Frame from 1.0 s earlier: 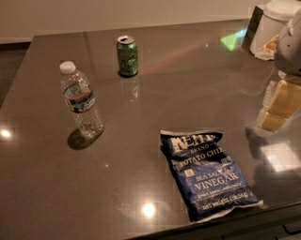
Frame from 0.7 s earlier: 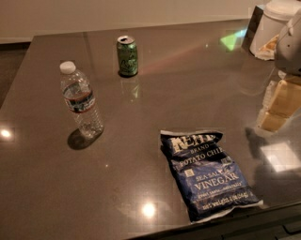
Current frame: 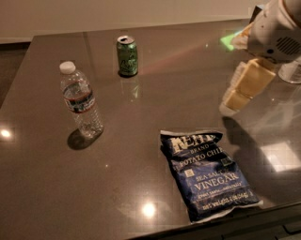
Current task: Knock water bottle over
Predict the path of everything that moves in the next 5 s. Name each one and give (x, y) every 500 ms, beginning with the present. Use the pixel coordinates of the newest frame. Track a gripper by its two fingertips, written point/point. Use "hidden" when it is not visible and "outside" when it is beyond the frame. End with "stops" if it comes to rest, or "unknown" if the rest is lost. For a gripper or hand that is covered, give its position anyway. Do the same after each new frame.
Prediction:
clear plastic water bottle: (82, 101) (82, 101) (82, 101) (82, 101) (82, 101) (82, 101) (82, 101) (83, 100) (84, 96) (91, 82) (102, 73)
robot gripper: (225, 112)/(232, 43) (188, 101)/(201, 36) (151, 97)/(170, 32) (120, 104)/(139, 39) (93, 112)/(112, 48) (75, 120)/(96, 56) (64, 122)/(87, 63) (62, 116)/(81, 71) (71, 101)/(79, 83) (79, 88)/(87, 71) (93, 81)/(98, 63)

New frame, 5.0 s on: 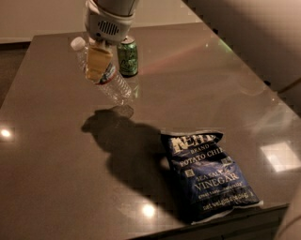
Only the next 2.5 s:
clear plastic water bottle: (102, 73) (109, 75) (114, 81) (118, 87) (119, 92) (122, 102)
robot gripper: (93, 81)/(98, 63) (102, 86)/(103, 67) (107, 93)/(106, 75) (112, 100)/(109, 82) (115, 105)/(111, 87) (122, 120)/(111, 85)

